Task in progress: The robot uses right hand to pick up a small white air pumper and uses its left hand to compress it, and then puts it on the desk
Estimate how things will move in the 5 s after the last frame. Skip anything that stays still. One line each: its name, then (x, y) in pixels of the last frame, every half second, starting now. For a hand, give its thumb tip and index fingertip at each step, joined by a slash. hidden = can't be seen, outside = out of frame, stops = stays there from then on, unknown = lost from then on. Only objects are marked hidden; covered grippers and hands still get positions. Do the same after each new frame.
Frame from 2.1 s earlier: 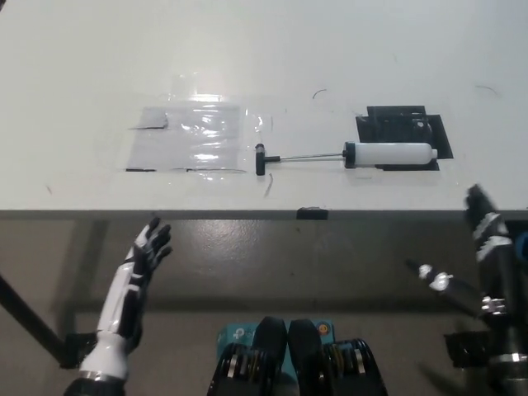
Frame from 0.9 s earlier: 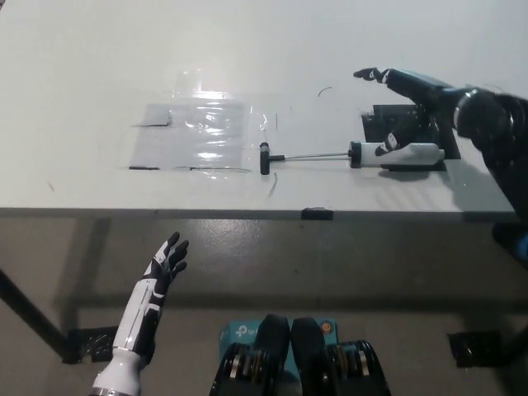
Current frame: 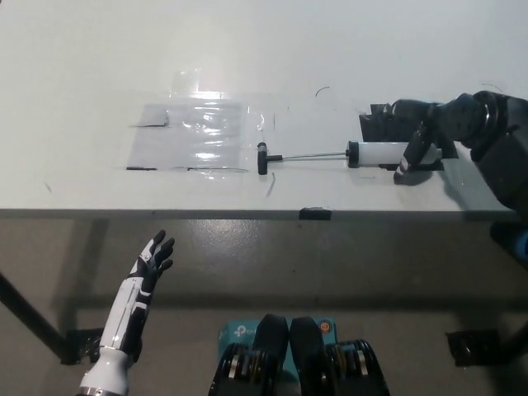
small white air pump: (365, 155) (365, 155) (368, 142) (375, 120) (359, 113) (334, 120) (336, 157) (326, 198) (315, 241) (314, 276) (308, 251)
left robot hand: (151, 273)/(163, 231) (147, 276)/(159, 233) (139, 270)/(152, 228) (129, 263)/(144, 219) (126, 259)/(141, 216) (123, 257)/(139, 214) (114, 250)/(129, 203) (99, 233)/(116, 176) (89, 221)/(109, 155) (110, 230)/(127, 159) (145, 246)/(155, 164)
right robot hand: (396, 179)/(383, 114) (377, 186)/(356, 126) (390, 168)/(373, 126) (389, 156)/(386, 117) (372, 142)/(385, 110) (355, 144)/(366, 115) (363, 177)/(371, 148) (361, 217)/(366, 179) (352, 260)/(353, 222) (355, 294)/(349, 258) (353, 276)/(349, 240)

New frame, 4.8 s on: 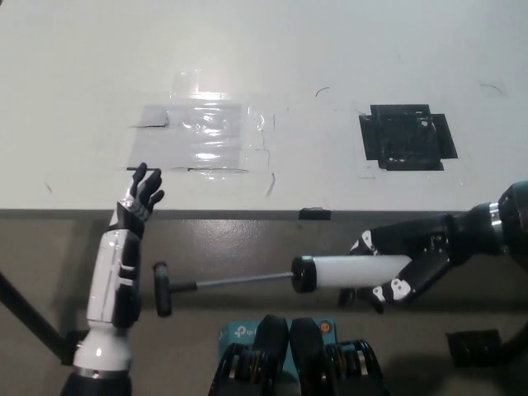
small white air pump: (311, 274) (304, 218) (298, 221) (304, 217) (309, 205) (314, 200) (310, 204) (301, 211) (293, 223) (293, 233) (280, 238)
left robot hand: (132, 240)/(144, 163) (165, 254)/(172, 165) (166, 247)/(171, 157) (133, 223)/(136, 144) (118, 211)/(125, 140) (79, 211)/(97, 115) (66, 213)/(88, 99) (96, 198)/(115, 99) (111, 195)/(127, 98) (121, 196)/(136, 97) (136, 198)/(152, 99)
right robot hand: (355, 294)/(348, 257) (350, 250)/(350, 214) (345, 252)/(347, 215) (353, 249)/(354, 213) (358, 239)/(361, 202) (362, 235)/(364, 197) (359, 238)/(362, 200) (351, 243)/(353, 207) (344, 253)/(344, 215) (334, 262)/(311, 214) (310, 266)/(300, 214)

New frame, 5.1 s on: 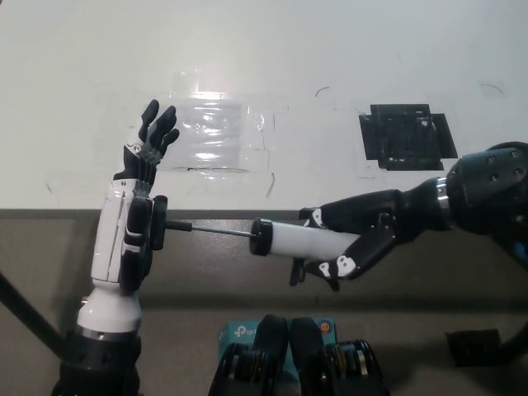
small white air pump: (276, 238) (255, 242) (238, 236) (233, 232) (281, 202) (340, 167) (390, 138) (405, 130) (411, 143) stops
left robot hand: (139, 199)/(155, 100) (143, 205)/(158, 108) (137, 207)/(153, 110) (132, 207)/(148, 110) (69, 200)/(79, 111) (55, 223)/(60, 143) (82, 250)/(89, 176) (97, 264)/(105, 192) (103, 269)/(110, 196) (108, 253)/(116, 180) (116, 230)/(124, 164)
right robot hand: (304, 266)/(299, 215) (275, 271)/(273, 229) (249, 264)/(248, 224) (246, 257)/(243, 220) (295, 229)/(295, 191) (348, 194)/(355, 159) (394, 162)/(402, 131) (401, 153)/(403, 114) (390, 161)/(380, 107) (389, 111)/(392, 21) (374, 187)/(396, 55)

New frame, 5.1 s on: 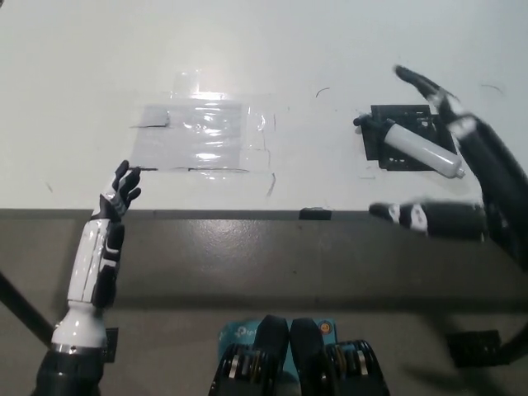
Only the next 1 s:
left robot hand: (117, 225)/(126, 161) (125, 220)/(139, 159) (130, 242)/(146, 186)
right robot hand: (370, 209)/(396, 68) (368, 244)/(423, 132) (358, 273)/(408, 180)

